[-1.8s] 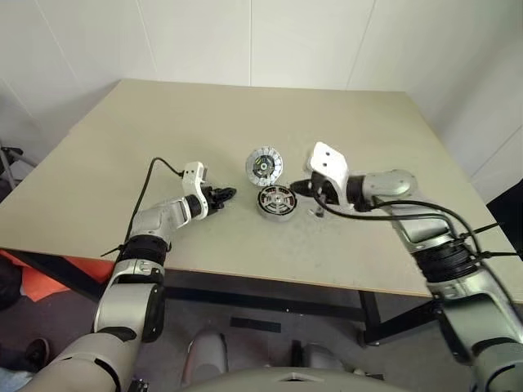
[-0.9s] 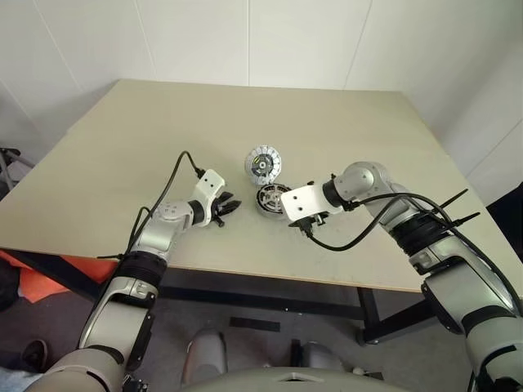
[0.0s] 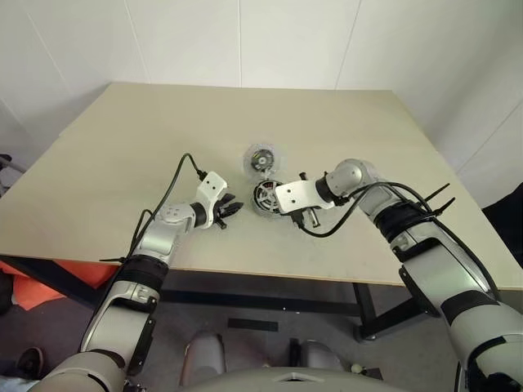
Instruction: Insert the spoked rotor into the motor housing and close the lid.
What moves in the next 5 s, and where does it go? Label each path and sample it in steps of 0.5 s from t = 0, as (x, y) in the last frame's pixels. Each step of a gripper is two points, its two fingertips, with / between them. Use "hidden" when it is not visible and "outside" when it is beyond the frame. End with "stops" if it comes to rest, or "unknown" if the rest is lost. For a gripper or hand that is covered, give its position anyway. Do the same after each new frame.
round grey motor lid: (262, 161) (274, 154) (288, 165) (297, 169) (300, 172) (300, 173) (298, 173) (298, 173) (305, 174) (306, 176) (305, 183)
right gripper: (281, 215)/(278, 188) (279, 207)/(278, 184) (267, 199)/(271, 188) (269, 196)/(275, 190) (279, 215)/(282, 199) (286, 229)/(285, 205) (288, 232)/(285, 207) (290, 229)/(284, 202) (293, 221)/(285, 195) (272, 208)/(275, 194) (257, 209)/(261, 196)

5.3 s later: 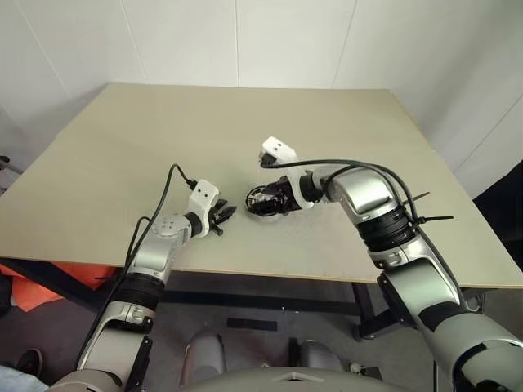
round grey motor lid: (304, 187) (309, 191) (304, 190) (280, 188) (269, 193) (267, 198) stops
left gripper: (237, 207)/(228, 200) (244, 203)/(235, 197) (246, 199)/(238, 193) (243, 198)/(234, 192) (240, 196)/(231, 190) (239, 193)/(231, 187) stops
right gripper: (248, 209)/(253, 197) (302, 144)/(320, 122) (329, 186)/(337, 174) (278, 190)/(287, 181) (263, 189)/(272, 181) (262, 190)/(270, 184) (259, 190)/(269, 182) (257, 195)/(272, 184) (255, 201)/(274, 186) stops

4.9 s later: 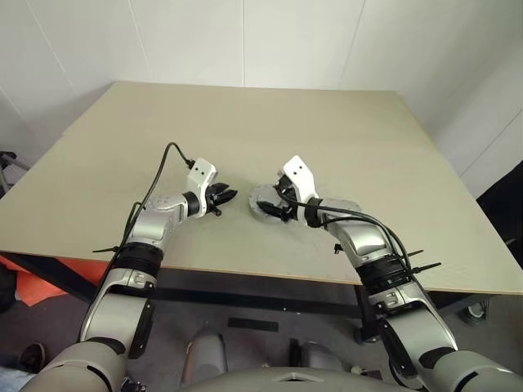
left gripper: (238, 191)/(230, 185) (247, 192)/(240, 189) (265, 185)/(261, 187) (258, 190)/(253, 192) (252, 189)/(247, 191) (256, 186)/(251, 189) (259, 190)/(254, 193) (262, 193)/(257, 197) (261, 194)/(256, 197) stops
right gripper: (256, 203)/(274, 186) (259, 205)/(276, 187) (259, 205)/(276, 188) (259, 205)/(277, 188) (260, 204)/(277, 188) (260, 202)/(278, 186) (260, 200)/(278, 183) (262, 188)/(283, 175) (267, 194)/(283, 191) (272, 200)/(283, 208) (273, 196)/(282, 209)

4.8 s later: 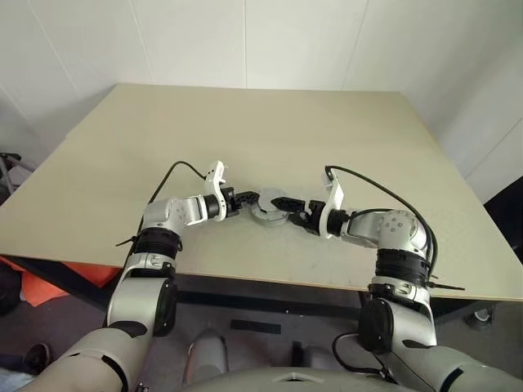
round silver motor housing with spoked rotor: (270, 208) (276, 197) (282, 186) (285, 171) (269, 152) (253, 152) (250, 156) (244, 157) (237, 157) (202, 163) (187, 171)
round grey motor lid: (270, 204) (276, 193) (282, 183) (285, 168) (269, 148) (252, 148) (250, 151) (244, 153) (237, 154) (202, 160) (186, 168)
left gripper: (259, 195)/(254, 198) (255, 190)/(250, 193) (250, 184)/(246, 187) (243, 172)/(239, 177) (236, 148)/(237, 164) (248, 143)/(252, 169) (249, 136)/(251, 163) (242, 141)/(243, 163) (236, 145)/(235, 164) (190, 149)/(190, 168) (155, 152)/(158, 172)
right gripper: (270, 201)/(280, 213) (277, 189)/(285, 202) (283, 177)/(289, 190) (286, 161)/(291, 176) (272, 141)/(277, 159) (256, 141)/(262, 159) (256, 144)/(264, 163) (263, 142)/(274, 161) (270, 140)/(284, 159) (276, 143)/(290, 161) (275, 144)/(290, 162)

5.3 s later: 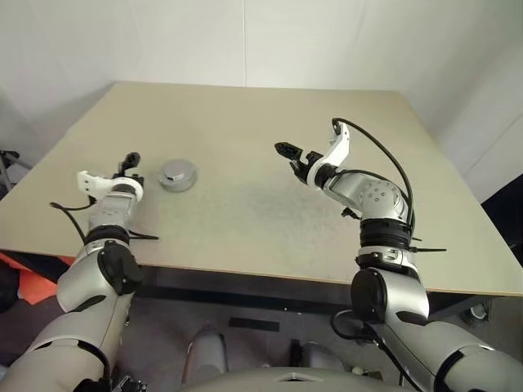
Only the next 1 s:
left gripper: (135, 154)/(138, 175) (153, 146)/(150, 161) (254, 167)/(235, 159)
right gripper: (275, 145)/(289, 163) (290, 145)/(308, 157) (322, 153)/(346, 148)

